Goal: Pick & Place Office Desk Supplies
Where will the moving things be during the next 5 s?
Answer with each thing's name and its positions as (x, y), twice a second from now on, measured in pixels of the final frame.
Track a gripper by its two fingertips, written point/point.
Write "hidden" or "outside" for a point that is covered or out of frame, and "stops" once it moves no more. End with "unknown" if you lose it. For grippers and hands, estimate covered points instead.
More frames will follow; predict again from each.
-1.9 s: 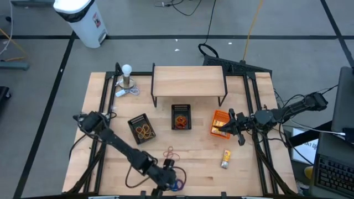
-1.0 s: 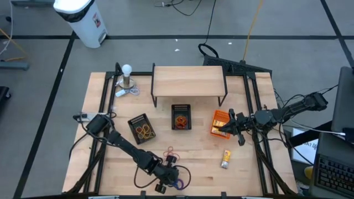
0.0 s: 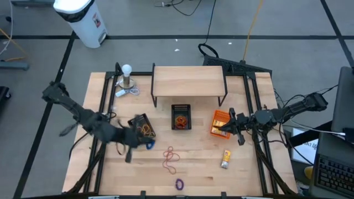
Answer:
blue hair tie: (150, 144) (140, 130) (129, 117) (130, 117) (130, 117) (129, 110) (146, 107) (169, 112) (181, 119) (184, 122) (185, 123)
robot's left gripper: (156, 142)/(155, 142) (141, 122)/(141, 122) (131, 113)/(131, 113) (132, 113)/(132, 113) (133, 114)/(133, 115) (126, 102)/(127, 102) (148, 99)/(148, 100) (174, 107)/(174, 108) (184, 118)/(184, 118) (185, 121)/(185, 121) (184, 114)/(185, 122)
robot's right gripper: (220, 127)/(220, 127) (220, 116)/(220, 116) (223, 111)/(223, 111) (222, 111)/(222, 111) stops

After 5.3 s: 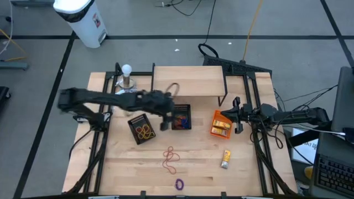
robot's left gripper: (181, 111)/(180, 118) (143, 98)/(143, 99) (136, 106)/(136, 106) (134, 110)/(134, 110) (135, 110)/(135, 110) (135, 110)/(135, 110) (135, 105)/(135, 106) (134, 103)/(135, 103) stops
robot's right gripper: (220, 114)/(220, 114) (219, 114)/(219, 114) (219, 114)/(219, 114) (217, 115)/(217, 115) (217, 116)/(217, 116) (216, 117)/(216, 117) (202, 131)/(202, 131) (183, 168)/(183, 168) (174, 189)/(174, 189) (175, 175)/(175, 175) (192, 160)/(192, 160)

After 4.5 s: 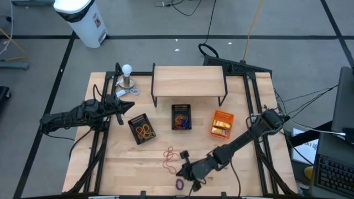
small yellow and grey packet: hidden hidden (226, 159) (226, 159) (226, 159) (226, 159) hidden (226, 161) (221, 157) (214, 151) (214, 137)
robot's right gripper: (175, 175)/(175, 175) (192, 160)/(192, 160) (217, 156)/(217, 155) (228, 156)/(224, 148) (229, 155)/(223, 146) (229, 155)/(221, 148) (232, 162)/(223, 156) (230, 163)/(223, 158) (226, 165)/(223, 162) (211, 166)/(209, 163) (214, 138)/(212, 134)

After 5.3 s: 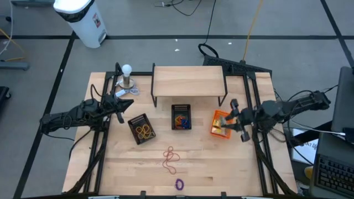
small yellow and grey packet: (223, 122) (226, 114) (223, 117) (223, 118) (224, 116) (225, 115) (226, 113) (225, 117) (224, 121) (223, 124) (223, 127)
robot's right gripper: (222, 125)/(221, 121) (225, 118)/(224, 115) (222, 121)/(222, 118) (221, 122)/(221, 119) (221, 122)/(221, 119) (222, 119)/(222, 116) (223, 114)/(223, 111) (225, 119)/(225, 116) (225, 129)/(225, 126) (223, 130)/(224, 128) (221, 132)/(222, 130)

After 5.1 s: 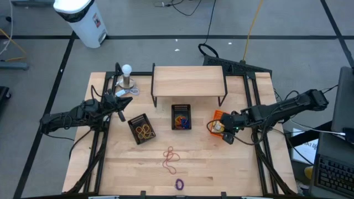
small yellow and grey packet: (222, 127) (222, 128) (221, 129) hidden hidden hidden (222, 120) stops
robot's left gripper: (132, 98)/(133, 98) (132, 98)/(133, 98) (132, 97)/(132, 97) (132, 97)/(132, 97) (132, 97)/(132, 97) (132, 97)/(132, 98) (132, 97)/(132, 98) (132, 97)/(132, 98) (132, 98)/(132, 98) (133, 100)/(133, 101) (136, 108)/(136, 108)
robot's right gripper: (221, 132)/(222, 130) (221, 133)/(222, 131) (219, 135)/(220, 132) (224, 119)/(224, 116) (223, 122)/(224, 119) (222, 123)/(224, 117) (219, 122)/(220, 116) (218, 111)/(218, 109) (222, 111)/(222, 111) stops

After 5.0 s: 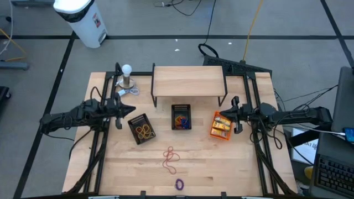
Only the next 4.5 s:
robot's left gripper: (136, 108)/(136, 108) (139, 110)/(139, 110) (139, 110)/(139, 111) (139, 109)/(139, 109) (139, 109)/(139, 109) (141, 109)/(141, 109) (142, 109)/(142, 109) (164, 131)/(164, 131) (175, 150)/(174, 156) (176, 151)/(175, 156)
robot's right gripper: (220, 112)/(220, 112) (220, 112)/(220, 112) (220, 112)/(220, 112) (219, 112)/(219, 112) (220, 110)/(220, 110) (220, 100)/(220, 100) (219, 101)/(219, 101) (217, 104)/(217, 104) stops

